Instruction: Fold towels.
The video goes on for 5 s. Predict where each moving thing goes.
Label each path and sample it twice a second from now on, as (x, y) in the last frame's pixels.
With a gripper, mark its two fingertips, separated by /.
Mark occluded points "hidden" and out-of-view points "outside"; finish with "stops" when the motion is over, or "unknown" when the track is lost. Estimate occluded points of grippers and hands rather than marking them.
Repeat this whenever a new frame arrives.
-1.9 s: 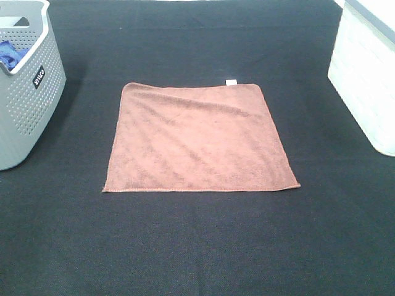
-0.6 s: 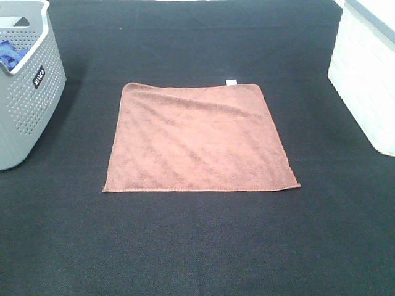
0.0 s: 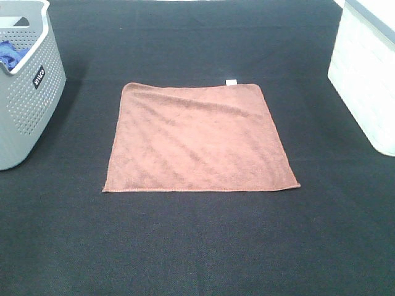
left gripper: outside outside outside outside outside outside outside (98, 171)/(92, 179) (120, 164)/(107, 176) (142, 157)/(122, 173) (148, 161)/(130, 175)
right gripper: outside outside outside outside outside outside outside (304, 159)/(344, 168) (289, 160)/(324, 172) (274, 162)/(304, 176) (271, 163)/(293, 175)

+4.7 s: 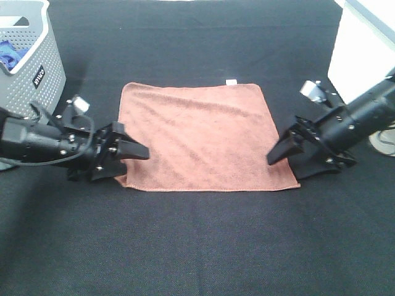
salmon pink towel: (199, 141) (201, 142) (202, 144) (203, 162) (202, 162) (201, 142) (199, 134) stops
left gripper: (149, 154)/(127, 171) (147, 164)/(132, 176) (145, 174)/(138, 181) (131, 206)/(127, 211) (127, 198)/(124, 204) (131, 136)/(127, 141) (136, 111)/(129, 116) (142, 108)/(130, 114) (148, 105)/(131, 113) (146, 111)/(123, 119) (139, 123)/(107, 134)
right gripper: (269, 162)/(297, 177) (272, 163)/(291, 174) (276, 165)/(285, 170) (287, 191)/(292, 196) (293, 177)/(297, 182) (280, 125)/(284, 129) (270, 107)/(278, 111) (262, 106)/(276, 111) (254, 106)/(275, 112) (258, 113)/(284, 119) (257, 113)/(286, 120)

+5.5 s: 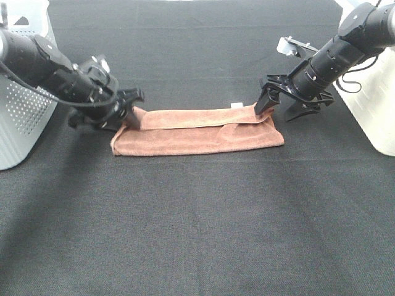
salmon pink towel: (197, 131) (182, 120) (158, 114) (186, 121) (192, 126) stops
left gripper: (139, 126)/(119, 130) (123, 96)/(118, 101) (116, 76)/(112, 81) (177, 83)/(172, 88) (214, 99)/(197, 106) (220, 78)/(195, 88) (177, 77)/(153, 84) (165, 82)/(140, 88) (165, 84)/(139, 90) (162, 80)/(137, 85) (136, 33)/(106, 36)
right gripper: (257, 113)/(286, 120) (259, 116)/(289, 123) (260, 119)/(291, 126) (260, 121)/(290, 128) (260, 120)/(290, 128) (254, 112)/(284, 123) (190, 83)/(220, 99) (173, 107)/(196, 125) (208, 103)/(229, 119) (228, 100)/(255, 110) (264, 55)/(301, 61)

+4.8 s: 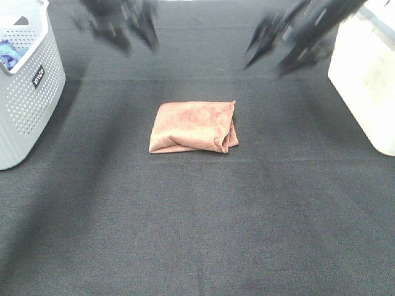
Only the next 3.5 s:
left gripper: (156, 49)/(128, 52) (110, 12)/(75, 15) outside outside outside outside outside outside
right gripper: (245, 67)/(277, 74) (290, 39)/(333, 44) outside outside outside outside outside outside

